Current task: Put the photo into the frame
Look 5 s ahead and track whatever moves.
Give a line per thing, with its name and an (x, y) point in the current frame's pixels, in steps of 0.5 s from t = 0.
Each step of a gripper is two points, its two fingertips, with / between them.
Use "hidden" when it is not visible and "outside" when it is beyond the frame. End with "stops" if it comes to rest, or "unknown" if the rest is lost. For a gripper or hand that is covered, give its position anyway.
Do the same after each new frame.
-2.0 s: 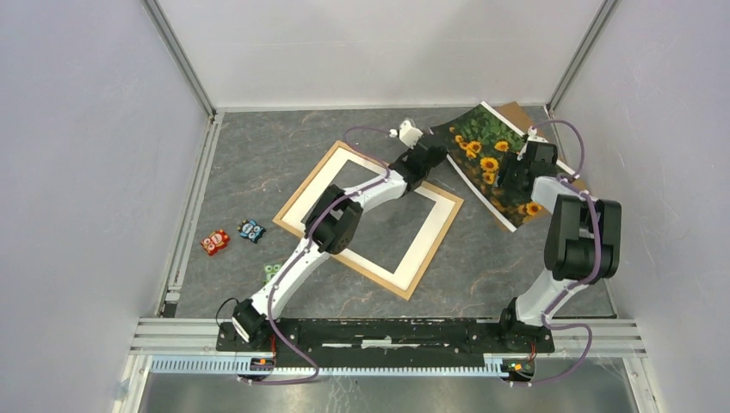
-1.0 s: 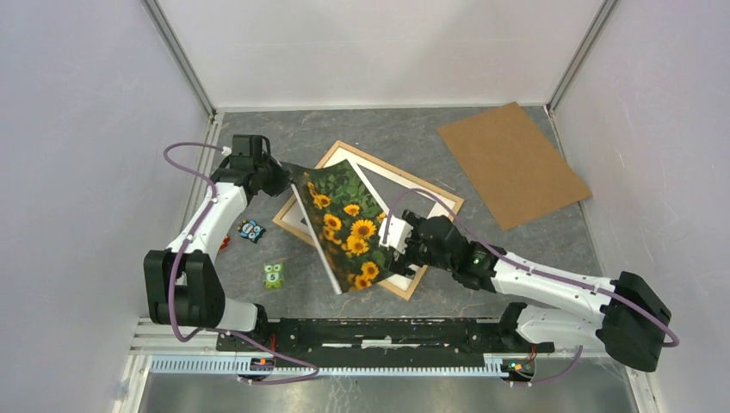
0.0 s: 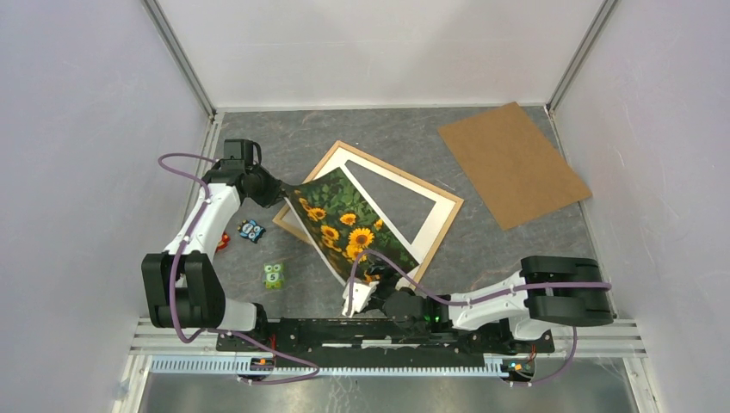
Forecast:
sunflower photo: (348, 227) (341, 223) (299, 212) (341, 216) (357, 230) (363, 223) (366, 218) stops
robot's left gripper: (288, 195)/(288, 195) (286, 193)/(287, 191) (206, 137)/(231, 109) (235, 141)/(265, 120) (277, 152)/(305, 137) (287, 160)/(316, 148) (287, 168)/(317, 158) (288, 168)/(318, 158) (289, 170)/(318, 161) (291, 170)/(320, 161) (299, 170)/(328, 163)
robot's right gripper: (355, 279)/(365, 257) (356, 266)/(356, 266) (336, 237)/(336, 237) (404, 208)/(404, 208) (419, 216)/(419, 216) (426, 213)/(426, 213) (427, 206)/(427, 206) (427, 207)/(427, 207) (423, 202)/(427, 203) (437, 196)/(462, 197) (453, 213)/(483, 211)

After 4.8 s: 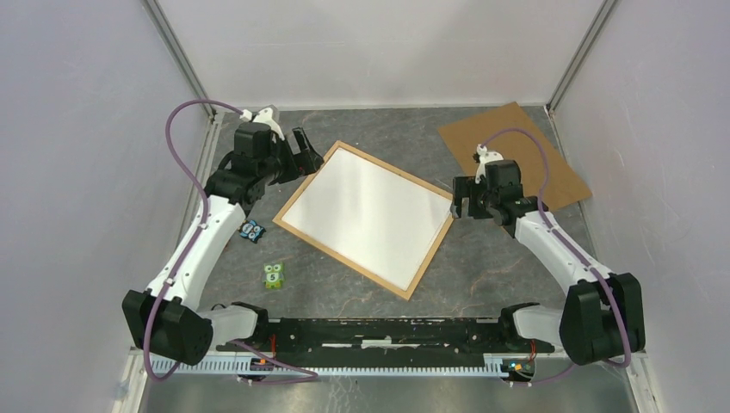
sunflower photo: (368, 217) (368, 217) (368, 217) (368, 217) (368, 217) (368, 217) (368, 217) (368, 217) (366, 218) (349, 224) (340, 226)
wooden picture frame: (368, 218) (368, 218) (368, 218) (368, 218) (368, 218) (368, 218) (368, 218) (368, 218) (366, 219) (349, 224) (340, 227)
brown backing board: (512, 165) (512, 165) (512, 165) (512, 165) (512, 165) (512, 165) (512, 165) (511, 166) (505, 172) (491, 194) (488, 203)
robot's left gripper: (294, 168)/(322, 159) (330, 183)/(360, 183) (348, 192)/(377, 197) (353, 193)/(381, 199) (360, 195)/(387, 202) (365, 205)/(391, 212) (365, 206)/(391, 213) (365, 207)/(391, 214) (365, 207)/(391, 213) (374, 222)/(400, 226) (419, 254)/(448, 251)
robot's right gripper: (452, 208)/(482, 206) (468, 202)/(498, 203) (485, 201)/(514, 206) (470, 203)/(497, 207) (521, 130)/(551, 138) (533, 131)/(559, 140) (529, 129)/(554, 139) (528, 128)/(553, 138) (523, 138)/(545, 150) (515, 167)/(537, 180) (516, 196)/(543, 206)

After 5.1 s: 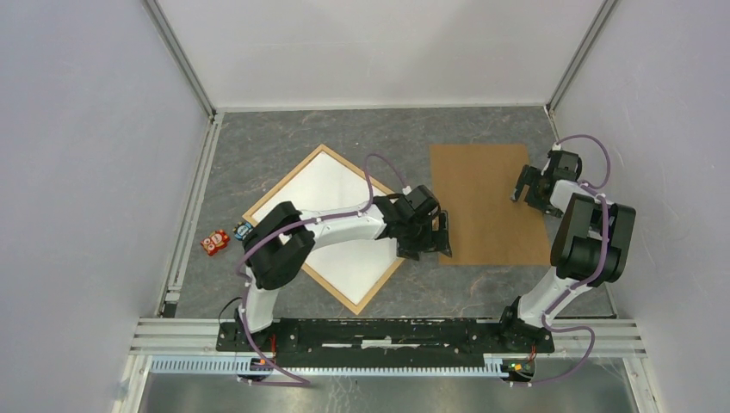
robot's left gripper: (420, 256)/(449, 253) (444, 249)/(471, 238) (449, 244)/(476, 233) (464, 218)/(490, 206) (430, 235)/(459, 228) (439, 239)/(466, 229) (456, 222)/(481, 210) (437, 221)/(465, 214) (428, 236)/(457, 231) (434, 237)/(462, 231) (438, 236)/(466, 228)
robot's right gripper: (516, 199)/(544, 209) (516, 198)/(544, 208) (517, 199)/(544, 209) (506, 199)/(532, 210) (506, 202)/(532, 213) (505, 201)/(531, 212) (500, 201)/(524, 212) (503, 211)/(530, 223) (518, 225)/(547, 237) (518, 220)/(547, 232) (519, 216)/(547, 229)

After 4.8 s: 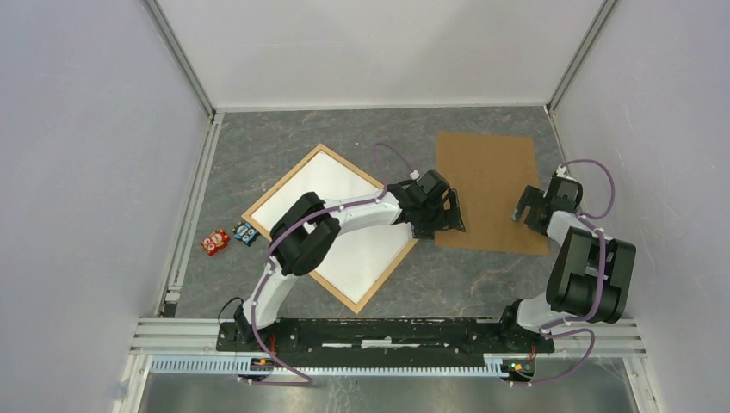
brown backing board: (488, 194) (489, 192) (481, 187) (471, 186) (462, 189) (457, 191) (457, 191) (439, 183) (400, 178) (372, 195) (368, 200)
robot's left gripper: (435, 236)/(464, 230) (441, 235)/(466, 224) (441, 229)/(466, 217) (421, 249)/(446, 238) (400, 235)/(422, 223) (405, 225)/(420, 214) (417, 221)/(422, 216) (417, 208)/(417, 208) (366, 200)/(366, 200) (334, 224)/(334, 224) (330, 233)/(330, 233)
robot's right gripper: (518, 218)/(547, 230) (518, 214)/(546, 227) (514, 212)/(541, 224) (495, 212)/(521, 221) (491, 211)/(517, 219) (491, 211)/(517, 219) (491, 210)/(517, 219) (487, 214)/(513, 221) (454, 222)/(479, 224) (438, 226)/(456, 232) (428, 223)/(439, 226)

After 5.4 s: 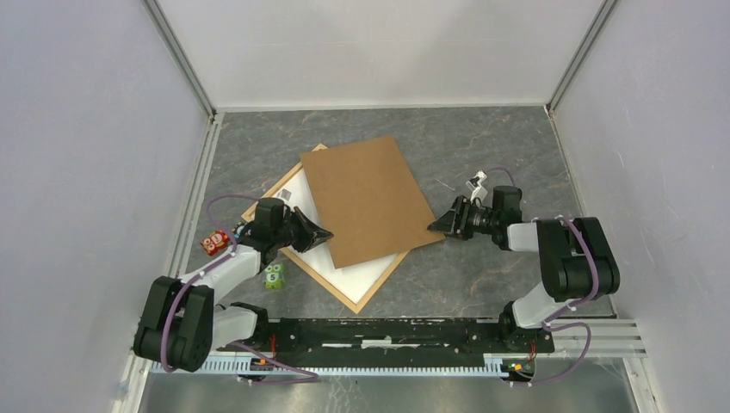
sunflower photo: (339, 226) (339, 226) (339, 226) (339, 226) (339, 226) (344, 220) (349, 214) (351, 211) (351, 210) hidden hidden
wooden picture frame: (339, 227) (339, 227) (339, 227) (339, 227) (339, 227) (344, 221) (349, 214) stops
brown backing board: (370, 202) (371, 200) (362, 199) (353, 197) (344, 196) (345, 198) (346, 200) (348, 202) (349, 204) (350, 209) (350, 212)
robot's left gripper: (331, 235)/(331, 235) (332, 236)/(332, 236) (333, 235)/(333, 235) (320, 249)/(334, 236) (286, 243)/(309, 225) (293, 254)/(313, 233) (301, 244)/(319, 224) stops
robot's right gripper: (427, 227)/(434, 230) (430, 216)/(433, 221) (419, 208)/(421, 213) (410, 200)/(410, 200) (404, 199)/(404, 199) (404, 199)/(404, 199) (406, 199)/(406, 199) (406, 193)/(406, 193) (407, 195)/(407, 195) (407, 200)/(410, 200) (420, 197)/(441, 194)

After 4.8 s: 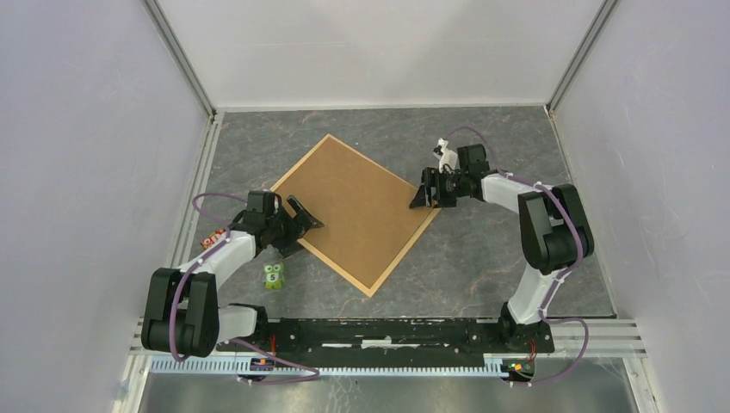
wooden picture frame: (350, 213) (350, 213) (350, 213) (350, 213) (350, 213) (350, 213) (350, 213) (350, 213) (365, 222) (382, 224) (382, 224)
brown backing board: (350, 212) (350, 212) (350, 212) (350, 212) (350, 212) (350, 212) (350, 212) (350, 212) (365, 221) (382, 222) (382, 222)
robot's left gripper: (303, 245)/(322, 224) (304, 245)/(322, 225) (305, 246)/(323, 226) (306, 247)/(324, 227) (306, 247)/(324, 227) (293, 234)/(314, 215) (290, 205)/(314, 189) (312, 188)/(337, 179) (306, 181)/(332, 175) (305, 197)/(332, 189) (301, 185)/(319, 177)
robot's right gripper: (411, 205)/(427, 205) (418, 193)/(437, 188) (413, 199)/(429, 194) (409, 201)/(422, 197) (401, 214)/(416, 209) (409, 211)/(435, 203) (412, 235)/(438, 239) (402, 238)/(423, 243) (431, 237)/(431, 237) (456, 229)/(477, 229) (449, 243)/(467, 239)

